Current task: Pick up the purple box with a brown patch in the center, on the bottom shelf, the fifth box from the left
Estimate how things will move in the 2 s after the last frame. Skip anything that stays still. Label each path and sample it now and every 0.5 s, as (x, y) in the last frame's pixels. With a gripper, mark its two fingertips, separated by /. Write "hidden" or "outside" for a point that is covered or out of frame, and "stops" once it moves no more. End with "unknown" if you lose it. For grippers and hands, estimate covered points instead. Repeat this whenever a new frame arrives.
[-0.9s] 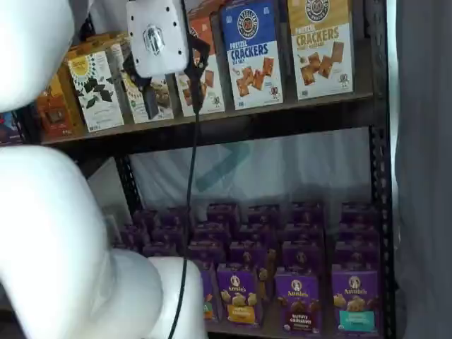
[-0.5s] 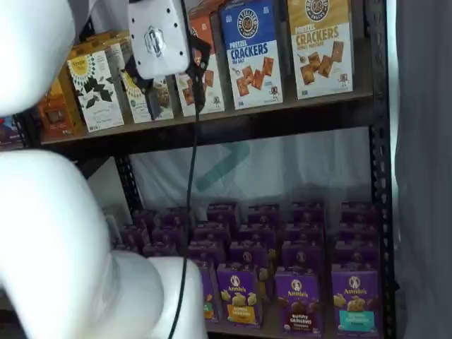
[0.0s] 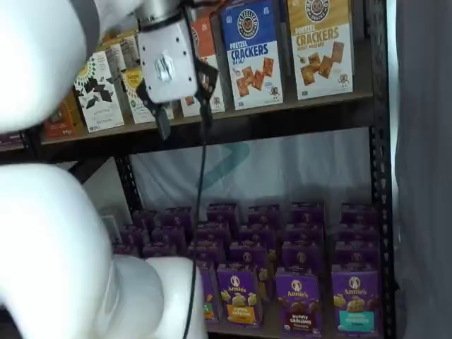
gripper: (167, 132)/(206, 126) (186, 181)/(223, 177) (214, 220)/(248, 218) (231, 256)/(263, 255) (241, 277)/(271, 278)

